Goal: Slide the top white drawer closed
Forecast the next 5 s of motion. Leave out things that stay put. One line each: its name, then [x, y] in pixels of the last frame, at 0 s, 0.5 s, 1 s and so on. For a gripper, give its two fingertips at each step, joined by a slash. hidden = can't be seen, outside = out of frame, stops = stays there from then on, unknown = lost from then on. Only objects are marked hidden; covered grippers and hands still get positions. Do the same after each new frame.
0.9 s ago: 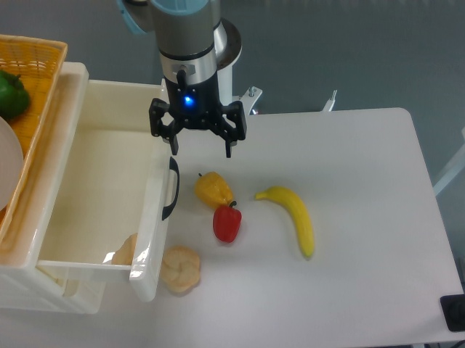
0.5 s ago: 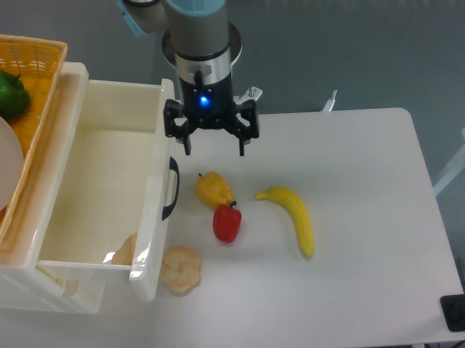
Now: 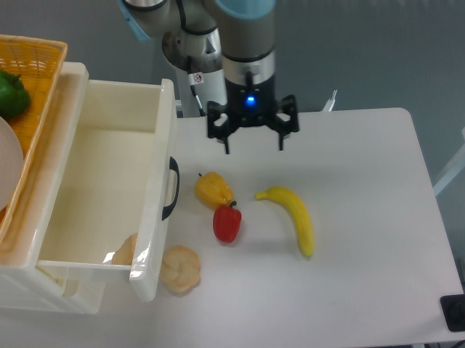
white drawer with black handle: [108, 187] [108, 187] [108, 187] [108, 187] [108, 187] [107, 187] [106, 187] [104, 186] [95, 185] [85, 184] [75, 183]
tan bread piece: [128, 252] [128, 252] [128, 252] [128, 252] [128, 252] [127, 251] [124, 251] [121, 251] [109, 250] [96, 249] [83, 248]
gripper: [278, 147]/[229, 151] [325, 145]/[281, 153] [324, 160]/[284, 175] [290, 192]/[252, 202] [254, 208]/[215, 213] [236, 214]/[196, 217] [230, 216]/[190, 217] [223, 215]/[183, 216] [216, 214]/[175, 214] [204, 213]/[162, 211] [194, 212]/[152, 210]

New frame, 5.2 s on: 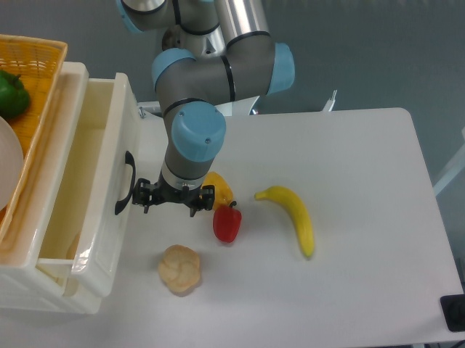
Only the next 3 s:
white drawer with black handle: [72, 183] [64, 182] [56, 181] [50, 180] stops
gripper: [190, 212]/[148, 209] [180, 212]/[137, 208] [172, 213]/[128, 208] [163, 212]/[119, 205] [165, 212]/[122, 206] [224, 208]/[181, 202] [296, 192]/[252, 189]

